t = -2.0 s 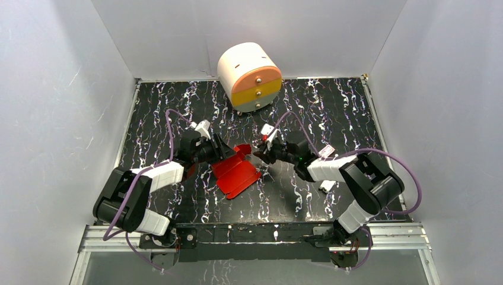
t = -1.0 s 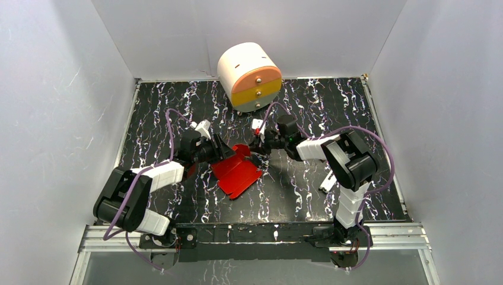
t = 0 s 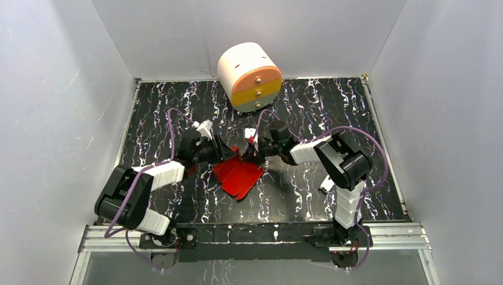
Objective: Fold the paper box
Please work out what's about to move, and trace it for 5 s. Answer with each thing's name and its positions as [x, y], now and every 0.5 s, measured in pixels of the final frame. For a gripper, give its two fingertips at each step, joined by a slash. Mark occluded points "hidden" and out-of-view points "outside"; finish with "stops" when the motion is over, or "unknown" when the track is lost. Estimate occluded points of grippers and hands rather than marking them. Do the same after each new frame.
red paper box: [238, 173] [241, 172] [247, 172] [250, 171] [250, 169] [247, 165] [248, 163] [248, 163] [247, 164] [246, 166] [247, 168]
robot's left gripper: [232, 156]/[237, 154] [233, 155]/[237, 154] [235, 156]/[241, 155] [236, 158]/[240, 157] [235, 154]/[241, 152] [236, 148]/[242, 147] [235, 144]/[240, 144] [237, 144]/[241, 144] [237, 144]/[241, 144] [238, 145]/[242, 145] [241, 148]/[245, 148]
robot's right gripper: [241, 161]/[241, 157] [240, 159]/[241, 156] [240, 159]/[240, 156] [241, 160]/[241, 156] [238, 161]/[239, 158] [239, 158]/[240, 155] [255, 146]/[259, 136] [248, 137]/[250, 124] [246, 135]/[246, 133] [253, 140]/[253, 140] [252, 143]/[252, 143]

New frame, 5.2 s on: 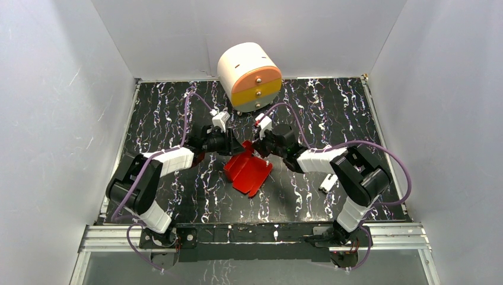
red paper box: [248, 170] [247, 174] [246, 177] [246, 178] [246, 179] [244, 180] [241, 181] [239, 181] [239, 179] [238, 176] [238, 175]
robot's left gripper: [242, 149]/[245, 150] [242, 152]/[245, 152] [241, 153]/[246, 155] [241, 152]/[245, 153] [241, 152]/[245, 153] [238, 158]/[247, 159] [233, 157]/[244, 155] [230, 155]/[243, 151] [223, 151]/[238, 150] [221, 153]/[234, 158] [219, 152]/[231, 158]
robot's right gripper: [251, 145]/[251, 145] [252, 148]/[252, 148] [256, 152]/[256, 152] [253, 154]/[253, 154] [252, 153]/[252, 153] [247, 157]/[247, 157] [245, 157]/[245, 157] [247, 155]/[247, 155] [249, 155]/[249, 155] [249, 155]/[249, 155] [254, 153]/[254, 153]

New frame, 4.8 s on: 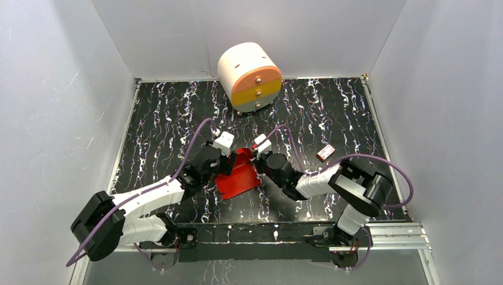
red paper box: [237, 175] [239, 174] [240, 174] [236, 172] [231, 170] [227, 169] [225, 169] [224, 172] stops
robot's left gripper: [221, 153]/[233, 159] [217, 149]/[230, 147] [228, 163]/[232, 157] [228, 158]/[230, 152] [222, 154]/[222, 150] [224, 150]/[224, 150] [222, 151]/[222, 151] [222, 154]/[222, 154] stops
robot's right gripper: [253, 153]/[253, 153] [255, 153]/[255, 153] [255, 154]/[255, 154] [252, 155]/[252, 155] [251, 157]/[251, 157] [251, 157]/[251, 157] [245, 160]/[245, 160] [244, 163]/[246, 162] [252, 152]/[256, 147] [253, 165]/[255, 161] [242, 169]/[243, 165]

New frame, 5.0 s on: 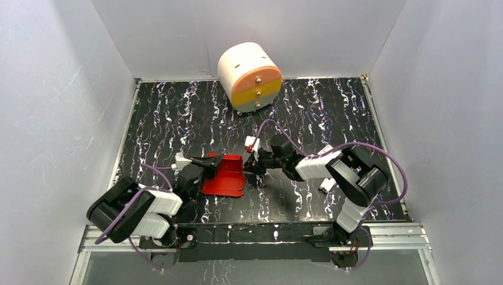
red paper box: [223, 175] [223, 174] [221, 172] [224, 170] [228, 167] [232, 165] [238, 170] [239, 177] stops
robot's left gripper: [223, 156]/[223, 156] [223, 156]/[223, 156] [220, 154]/[220, 154] [220, 153]/[220, 153] [221, 153]/[221, 153] [227, 162]/[228, 160] [225, 160]/[230, 154] [219, 153]/[232, 148] [230, 158]/[239, 154] [237, 158]/[241, 155] [237, 155]/[241, 152]
robot's right gripper: [243, 169]/[244, 165] [239, 166]/[240, 162] [235, 163]/[237, 158] [233, 160]/[236, 155] [235, 156]/[238, 153] [239, 151]/[241, 149] [244, 153]/[245, 152] [243, 160]/[244, 158] [242, 160]/[243, 158] stops

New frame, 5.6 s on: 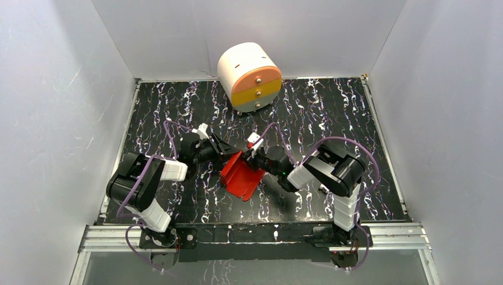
red paper box: [242, 175] [246, 172] [250, 170] [249, 170] [248, 170] [249, 170] [249, 169] [249, 169] [248, 167] stops
robot's left gripper: [237, 156]/[240, 152] [237, 156]/[239, 153] [239, 161]/[242, 156] [239, 157]/[243, 153] [238, 158]/[243, 152] [225, 146]/[236, 141] [231, 155]/[246, 153] [235, 158]/[244, 158] [231, 164]/[234, 163] [233, 169]/[235, 167] [235, 167]/[236, 165]
robot's right gripper: [240, 155]/[241, 154] [243, 151]/[245, 149] [243, 150]/[245, 149] [246, 150]/[248, 149] [246, 150]/[250, 148] [245, 151]/[257, 144] [263, 155]/[282, 145] [267, 158]/[287, 149] [263, 152]/[283, 143] [251, 146]/[269, 136] [255, 154]/[265, 148]

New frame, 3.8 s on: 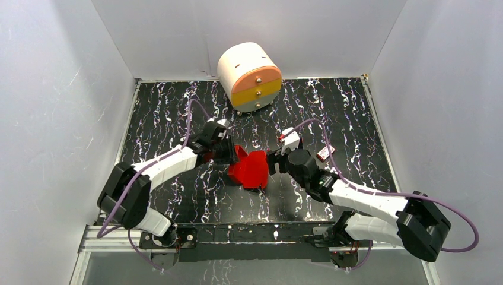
robot's left gripper: [235, 161]/[239, 160] [232, 168]/[234, 167] [235, 167]/[236, 165] [234, 168]/[236, 164] [219, 164]/[228, 156] [201, 148]/[218, 146] [198, 151]/[216, 155] [201, 152]/[219, 158] [208, 147]/[223, 154] [208, 141]/[223, 149] [209, 142]/[223, 150]
robot's right gripper: [267, 157]/[286, 149] [254, 145]/[273, 135] [252, 154]/[267, 146] [257, 151]/[258, 151] [257, 147]/[257, 147] [246, 154]/[246, 154] [245, 156]/[245, 152] [277, 169]/[278, 166] [291, 191]/[291, 187] [296, 185]/[296, 181] [286, 132]/[305, 120]

